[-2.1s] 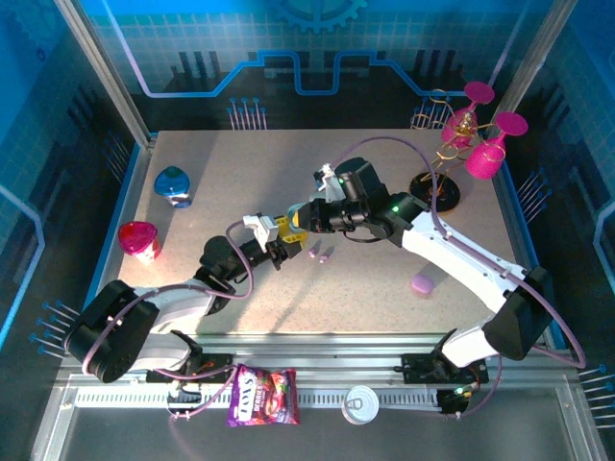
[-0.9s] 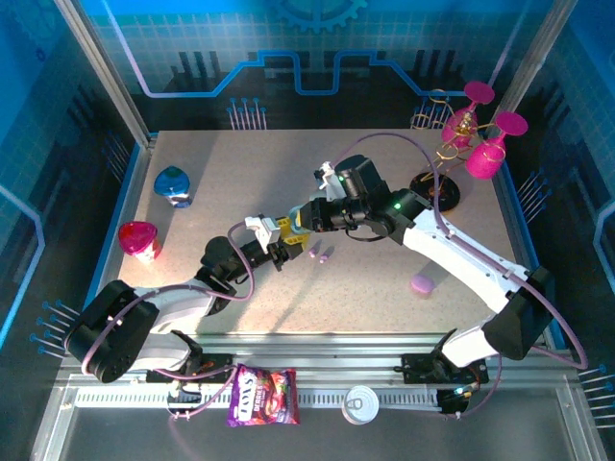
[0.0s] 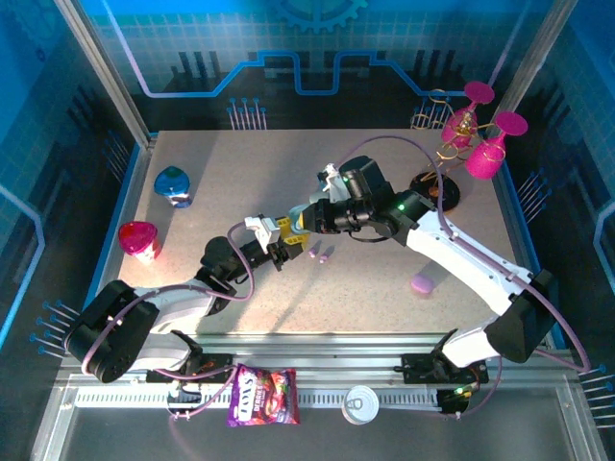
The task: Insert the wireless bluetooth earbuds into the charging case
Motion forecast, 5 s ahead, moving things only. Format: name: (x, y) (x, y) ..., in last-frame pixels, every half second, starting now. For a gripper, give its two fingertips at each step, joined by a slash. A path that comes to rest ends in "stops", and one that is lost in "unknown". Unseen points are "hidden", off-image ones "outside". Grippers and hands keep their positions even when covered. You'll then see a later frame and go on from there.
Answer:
robot's right gripper: (302, 223)/(304, 223) (300, 220)/(303, 220) (300, 219)/(304, 219) (301, 220)/(309, 220) (299, 220)/(306, 220) (301, 220)/(309, 220) (299, 218)/(307, 217) (298, 222)/(304, 221) (298, 220)/(307, 218) (356, 207)/(369, 209) (361, 227)/(373, 232)

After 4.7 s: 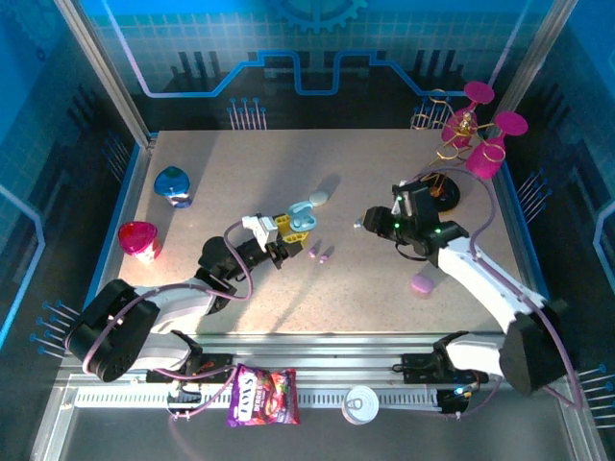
blue earbud charging case: (301, 216) (305, 224) (309, 231) (310, 231) (310, 231) (308, 227) (305, 219) stops
blue earbud: (297, 223) (300, 230) (303, 237) (303, 237) (304, 237) (302, 232) (299, 224) stops
robot's left gripper: (301, 220)/(308, 230) (308, 233)/(312, 245) (309, 234)/(312, 246) (309, 234)/(312, 246) (309, 233)/(313, 245) (310, 234)/(313, 246) (303, 224)/(308, 233) (307, 221)/(312, 230) stops
robot's right gripper: (368, 218)/(380, 223) (359, 228)/(370, 233) (356, 219)/(363, 223) (353, 219)/(360, 223) (351, 220)/(356, 223) (352, 219)/(355, 221) (357, 212)/(361, 213) (334, 219)/(339, 218) (318, 218)/(322, 216) stops

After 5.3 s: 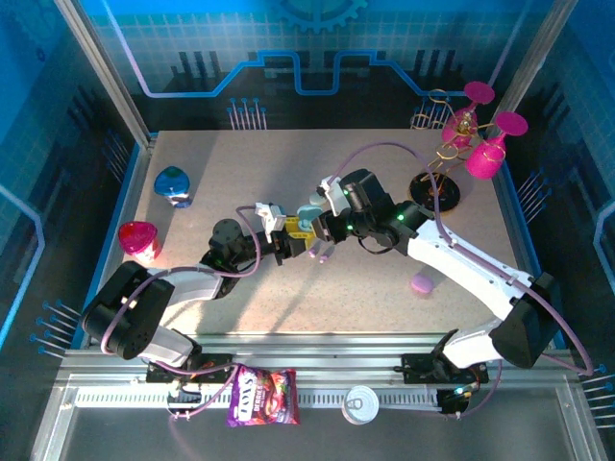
blue earbud charging case: (309, 219) (312, 222) (312, 224) (311, 225) (313, 225) (312, 224) (326, 221) (337, 214) (337, 207) stops
robot's left gripper: (309, 225)/(313, 233) (311, 224)/(314, 233) (312, 228)/(315, 238) (311, 225)/(314, 235) (312, 222)/(315, 233) (312, 221)/(316, 232) (305, 210)/(319, 242) (291, 225)/(310, 252) (287, 232)/(308, 258) (296, 237)/(313, 265) (310, 234)/(325, 264)
robot's right gripper: (315, 225)/(322, 221) (313, 219)/(331, 209) (314, 198)/(336, 194) (321, 217)/(341, 213) (319, 226)/(327, 236) (316, 220)/(317, 224) (331, 217)/(332, 220) (342, 215)/(346, 218) (337, 203)/(342, 206) (351, 207)/(377, 216) (401, 255)/(432, 267)

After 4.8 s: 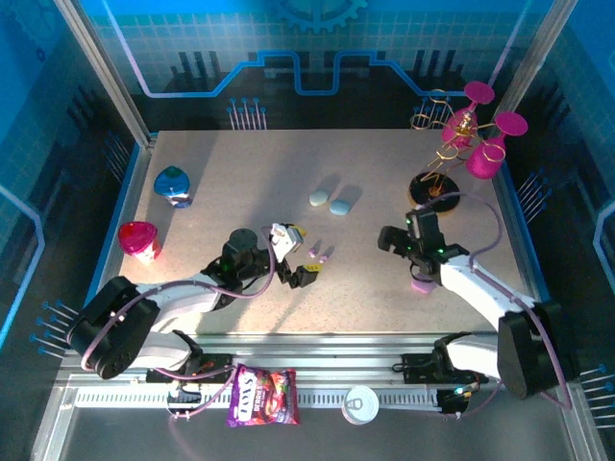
pink earbud charging case: (423, 284) (420, 283) hidden (409, 285) (400, 277) (396, 273) (395, 273) (393, 269) (387, 259) (382, 259) (379, 259)
robot's left gripper: (306, 235)/(322, 265) (312, 235)/(327, 265) (313, 233)/(327, 263) (313, 233)/(327, 263) (313, 232)/(328, 263) (314, 232)/(328, 263) (314, 233)/(328, 263) (324, 240)/(336, 272) (353, 251)/(365, 282) (365, 254)/(375, 276) (372, 254)/(379, 269)
robot's right gripper: (387, 236)/(418, 245) (400, 268)/(428, 281) (388, 287)/(414, 297) (400, 278)/(423, 293) (392, 265)/(411, 278) (392, 259)/(414, 270) (392, 265)/(405, 271) (392, 260)/(403, 266) (386, 251)/(396, 259) (381, 251)/(390, 260) (378, 251)/(386, 262)

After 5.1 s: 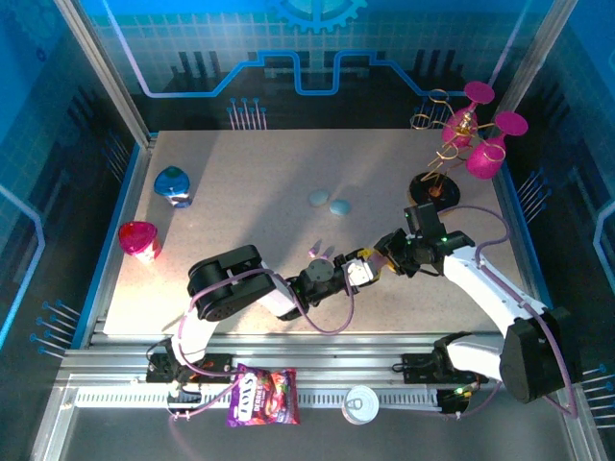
pink earbud charging case: (379, 258) (370, 255) (346, 246) (326, 248) (323, 256) stops
robot's left gripper: (372, 255)/(379, 268) (372, 256)/(377, 268) (340, 238)/(344, 249) (325, 246)/(324, 258) (323, 255)/(321, 267) (323, 250)/(320, 269) (323, 245)/(320, 264) (322, 248)/(321, 259) stops
robot's right gripper: (378, 251)/(386, 261) (376, 244)/(392, 262) (364, 233)/(383, 230) (345, 268)/(351, 247) (327, 267)/(329, 249) (326, 263)/(326, 251) (326, 259)/(326, 247) (326, 260)/(328, 238) (329, 253)/(335, 226) (332, 245)/(343, 215) (333, 245)/(347, 212)

